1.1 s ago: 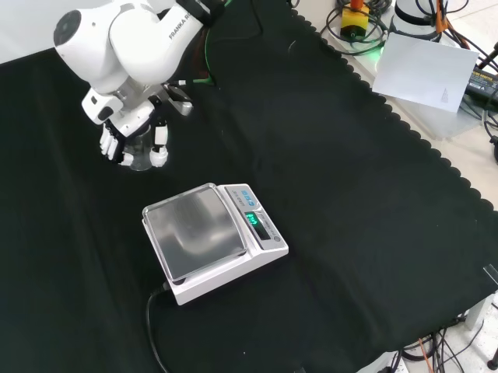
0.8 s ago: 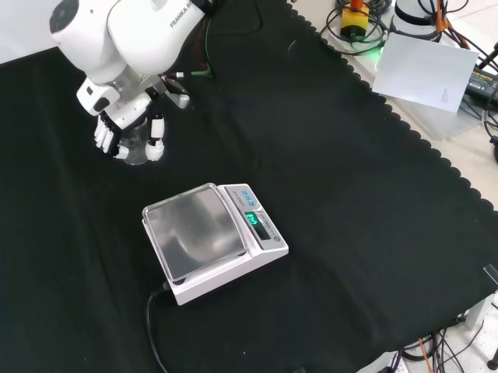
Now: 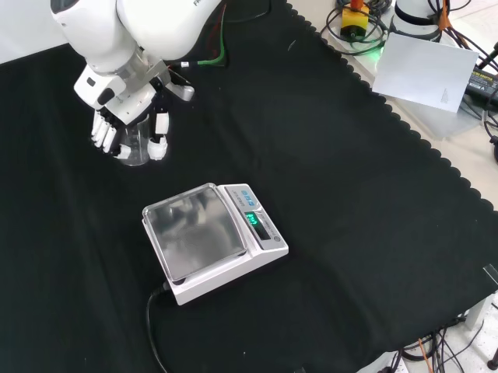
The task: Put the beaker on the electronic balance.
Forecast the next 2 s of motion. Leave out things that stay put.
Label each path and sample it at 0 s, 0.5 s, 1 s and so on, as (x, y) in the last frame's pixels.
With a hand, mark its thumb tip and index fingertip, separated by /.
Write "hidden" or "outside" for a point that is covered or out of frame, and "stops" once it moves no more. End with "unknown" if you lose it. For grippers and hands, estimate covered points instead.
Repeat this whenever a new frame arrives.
clear beaker: (133, 140) (152, 166) (177, 190) (197, 210) (201, 221)
white robot hand: (154, 153)/(128, 152) (173, 175)/(150, 179) (196, 195)/(176, 203) (216, 212)/(199, 224) (223, 221)/(190, 246)

